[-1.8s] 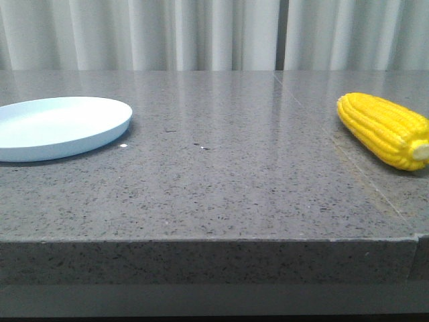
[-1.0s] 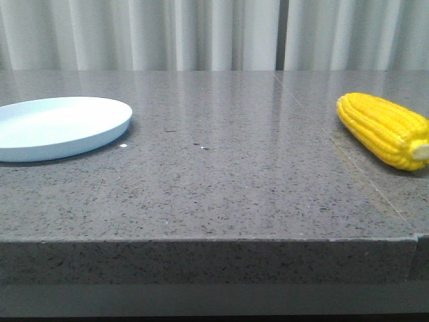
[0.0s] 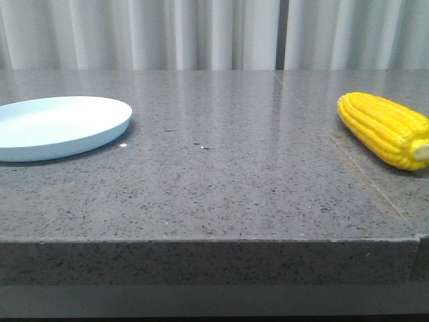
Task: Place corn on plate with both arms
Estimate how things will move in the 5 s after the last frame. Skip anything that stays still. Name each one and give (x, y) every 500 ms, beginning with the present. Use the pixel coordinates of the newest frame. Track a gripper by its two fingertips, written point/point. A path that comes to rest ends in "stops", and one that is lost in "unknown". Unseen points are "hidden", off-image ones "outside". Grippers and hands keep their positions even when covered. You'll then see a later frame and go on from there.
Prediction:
light blue plate: (51, 128) (51, 128) (51, 128) (51, 128) (51, 128) (51, 128) (51, 128) (51, 128) (64, 129) (111, 124) (164, 117)
robot's left gripper: outside outside outside outside outside outside outside/(5, 96) outside/(22, 118) outside/(3, 116) (10, 106)/(13, 106) (87, 47)/(88, 46)

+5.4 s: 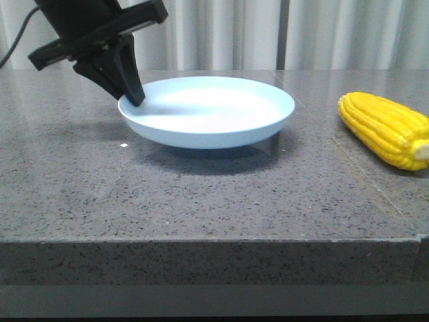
light blue plate: (206, 111) (205, 128) (204, 134) stops
yellow corn cob: (387, 130) (387, 130) (387, 130) (387, 130) (387, 130) (387, 130) (387, 130) (387, 130) (388, 130) (349, 126) (280, 118)
robot's left gripper: (138, 87)/(139, 86) (129, 98)/(145, 93) (39, 16)/(53, 17) outside outside outside outside outside outside stops
robot's right gripper: outside outside outside outside outside outside outside outside (359, 143)/(419, 154) (345, 85)/(380, 94) (208, 90)/(244, 92)

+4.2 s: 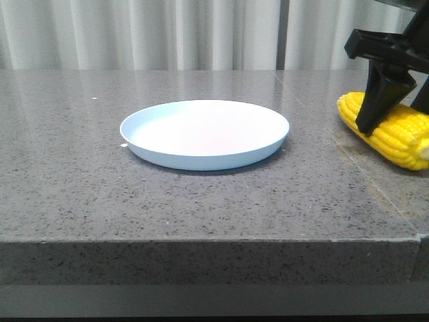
yellow corn cob: (388, 130) (319, 122) (249, 114) (221, 118) stops
robot's right gripper: (365, 143)/(403, 152) (276, 38)/(311, 45) (201, 122)/(235, 122) (192, 121)/(242, 122) (217, 25)/(239, 28) (329, 2)/(329, 2) outside outside outside outside outside

